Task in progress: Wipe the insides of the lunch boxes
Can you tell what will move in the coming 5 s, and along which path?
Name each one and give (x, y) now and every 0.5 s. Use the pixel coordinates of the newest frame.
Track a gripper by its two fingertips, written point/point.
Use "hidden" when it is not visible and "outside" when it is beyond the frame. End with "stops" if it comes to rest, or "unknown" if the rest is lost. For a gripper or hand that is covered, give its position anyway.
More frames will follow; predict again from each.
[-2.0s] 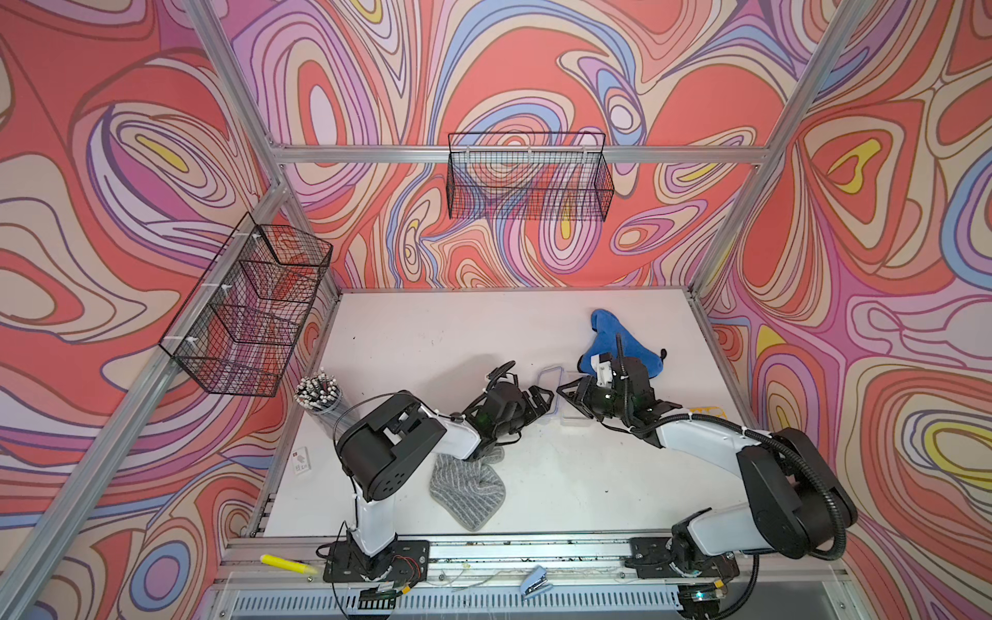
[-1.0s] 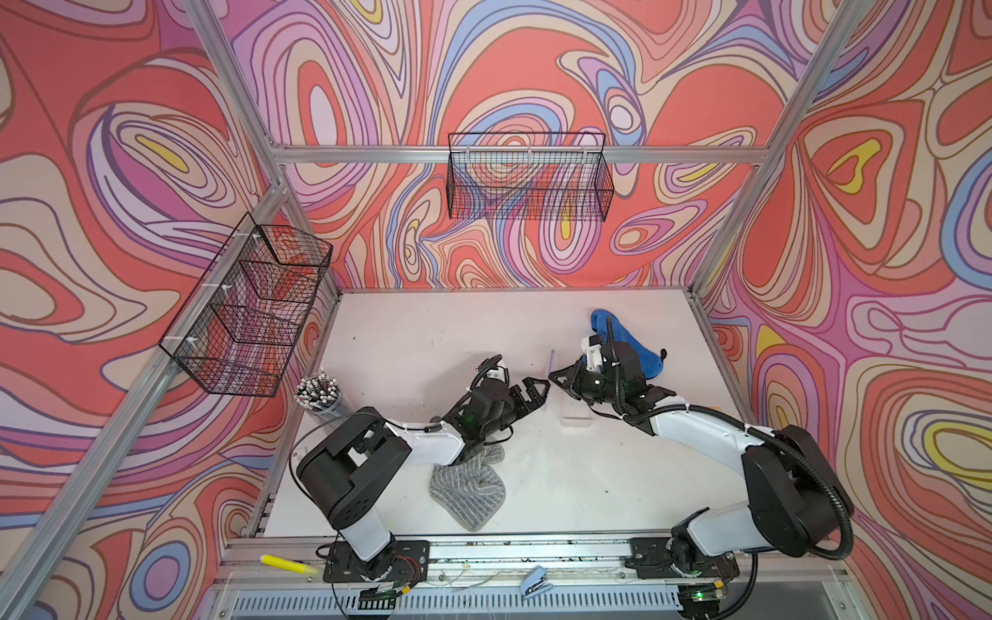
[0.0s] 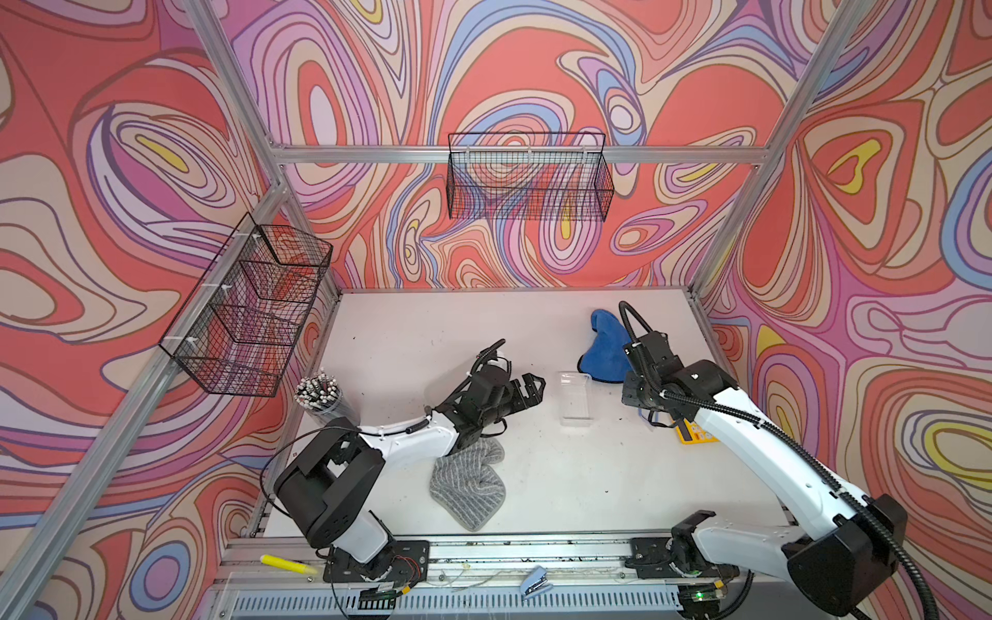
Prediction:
clear lid with blue rim: (653, 406) (645, 427) stops
blue cloth: (618, 347) (618, 347) (618, 347) (618, 347) (618, 347) (621, 350) (626, 352) (626, 336) (629, 350) (605, 377) (585, 402)
robot's left gripper: (514, 393)/(544, 382) (515, 392)/(546, 382) (515, 388)/(547, 381) (524, 390)/(558, 387) (528, 398)/(562, 398) (537, 403)/(563, 404) (544, 405)/(566, 407) (549, 407)/(561, 408) stops
robot's right gripper: (641, 392)/(641, 392) (633, 423)/(633, 423) (614, 412)/(637, 416) (624, 361)/(653, 372) (611, 342)/(637, 358) (616, 348)/(626, 353) (626, 347)/(626, 347) (638, 325)/(638, 325) (643, 337)/(643, 337) (621, 354)/(621, 354) (582, 387)/(582, 387)

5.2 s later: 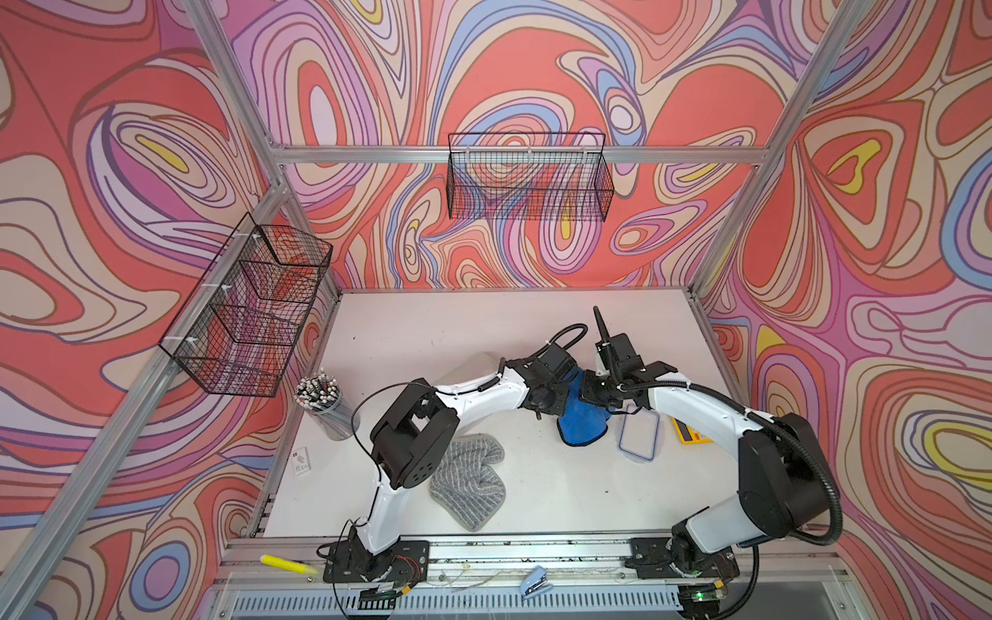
robot's right gripper: (581, 393)/(581, 393) (573, 398)/(573, 398) (561, 409)/(561, 409) (549, 413)/(549, 413) (556, 413)/(556, 413) (578, 404)/(578, 404) (574, 395)/(574, 395) (555, 386)/(555, 386) (553, 392)/(553, 392) (561, 406)/(561, 406) (584, 404)/(584, 404)

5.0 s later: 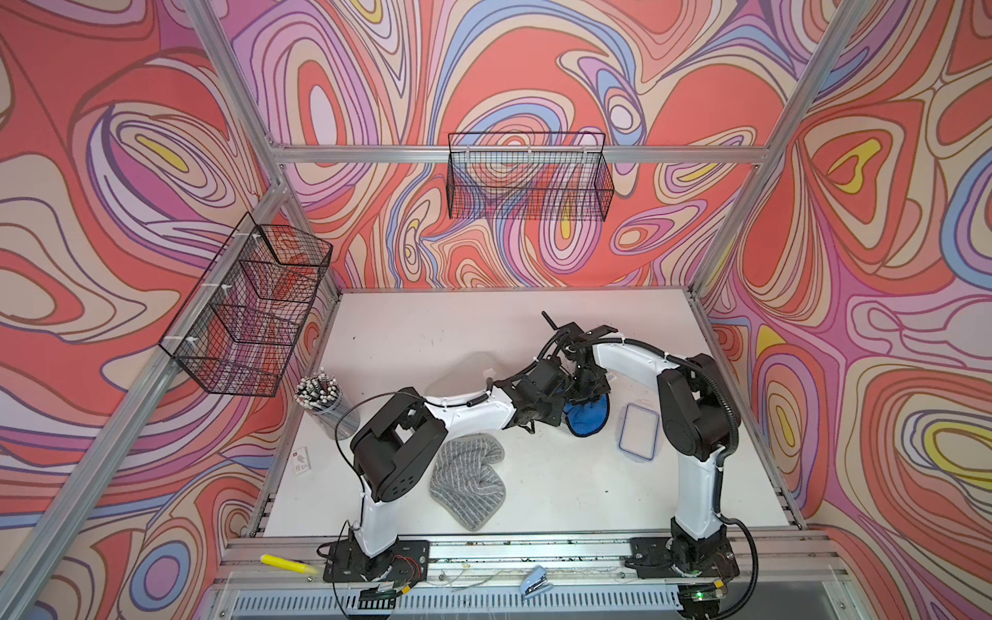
robot's right gripper: (584, 404)/(584, 404) (587, 396)/(587, 396) (580, 391)/(580, 391) (560, 386)/(560, 386) (557, 394)/(557, 394) (562, 412)/(562, 412) (583, 409)/(583, 409) (580, 412)/(580, 412) (560, 421)/(560, 421) (566, 420)/(566, 420) (581, 406)/(581, 406)

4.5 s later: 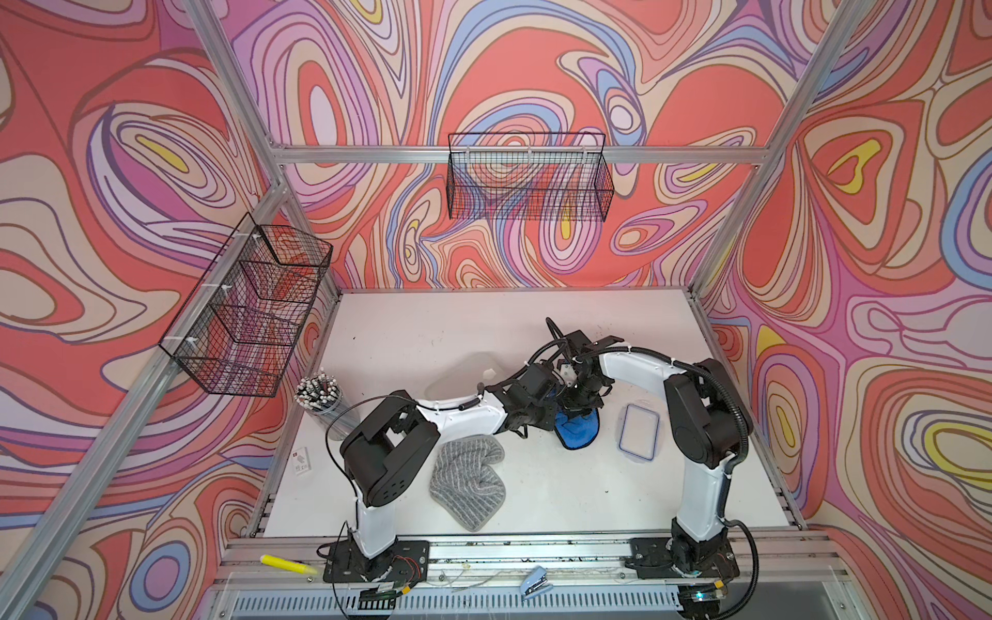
blue cloth: (575, 415) (573, 409) (571, 403) (569, 398) (568, 396) (569, 403) (569, 409) (574, 408) (592, 379) (625, 340) (645, 345)
robot's left gripper: (548, 412)/(550, 412) (553, 410)/(554, 411) (552, 409)/(554, 409) (546, 402)/(548, 402) (545, 403)/(547, 403) (545, 405)/(547, 405) (545, 405)/(547, 405) (551, 405)/(553, 406) (554, 403)/(556, 403) (555, 402)/(556, 402) (560, 394)/(561, 394)
robot's right gripper: (568, 419)/(568, 419) (581, 405)/(581, 405) (575, 398)/(575, 398) (554, 388)/(554, 388) (550, 392)/(550, 392) (553, 404)/(553, 404) (552, 409)/(552, 409) (564, 406)/(564, 406) (589, 365)/(589, 365) (632, 329)/(632, 329) (653, 335)/(653, 335)

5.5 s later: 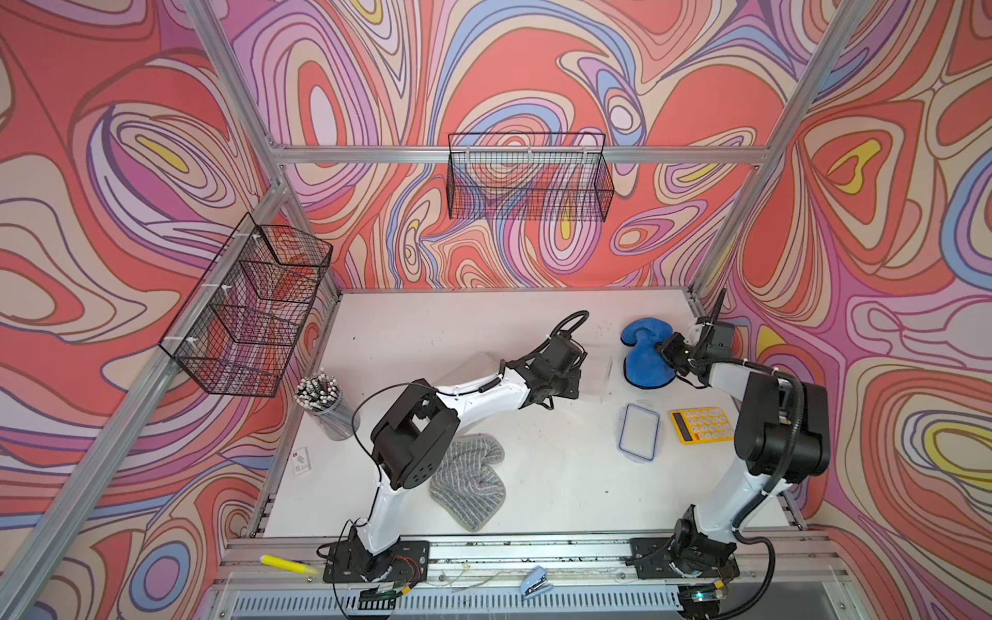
robot's left gripper: (571, 381)/(572, 381) (577, 375)/(579, 375) (573, 376)/(575, 376) (574, 376)/(576, 376) (569, 376)/(580, 377) (559, 374)/(585, 377) (555, 363)/(587, 367) (527, 354)/(566, 358) (444, 349)/(486, 346) (408, 375)/(447, 365) (424, 385)/(459, 377)
robot's right gripper: (656, 346)/(656, 346) (657, 354)/(657, 354) (654, 359)/(659, 366) (658, 346)/(671, 361) (658, 339)/(681, 362) (644, 335)/(675, 351) (648, 319)/(680, 333) (620, 329)/(641, 341) (526, 365)/(543, 372) (491, 405)/(508, 409) (475, 402)/(491, 407)

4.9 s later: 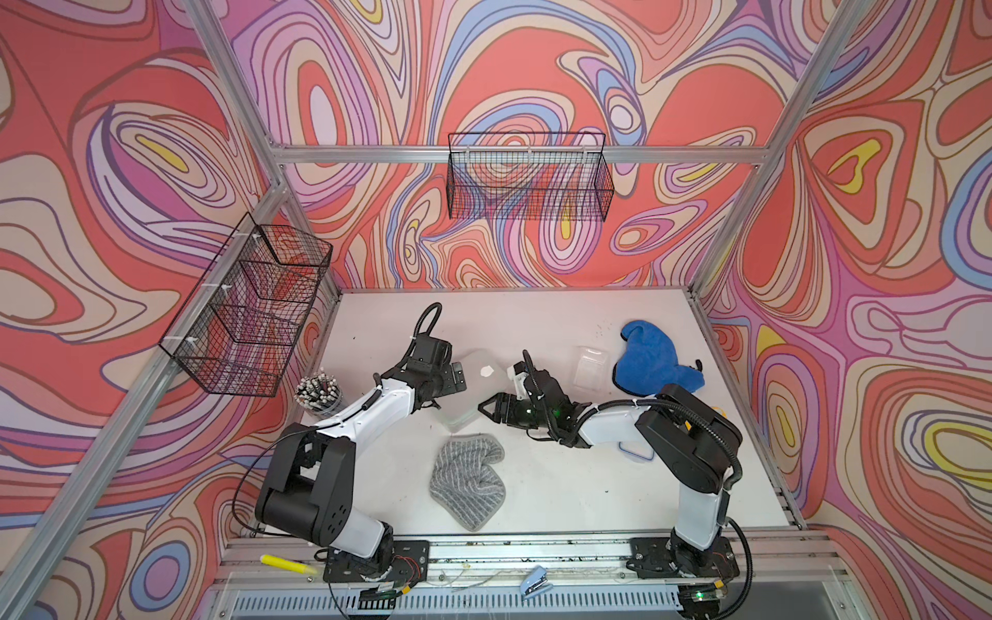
large translucent lunch box: (470, 389) (477, 374) (479, 369) stops
robot's left gripper: (422, 386)/(458, 378) (434, 383)/(461, 375) (433, 392)/(463, 383) (442, 375)/(470, 368) (451, 386)/(476, 378) (443, 383)/(471, 372) (449, 383)/(474, 371) stops
robot's right gripper: (479, 407)/(495, 412) (478, 387)/(492, 393) (493, 367)/(506, 377) (488, 362)/(499, 371) (485, 350)/(495, 361) (491, 349)/(497, 363) (494, 348)/(497, 360) (497, 345)/(498, 353) (499, 348)/(499, 349) (497, 349)/(500, 360) (500, 356)/(504, 370)

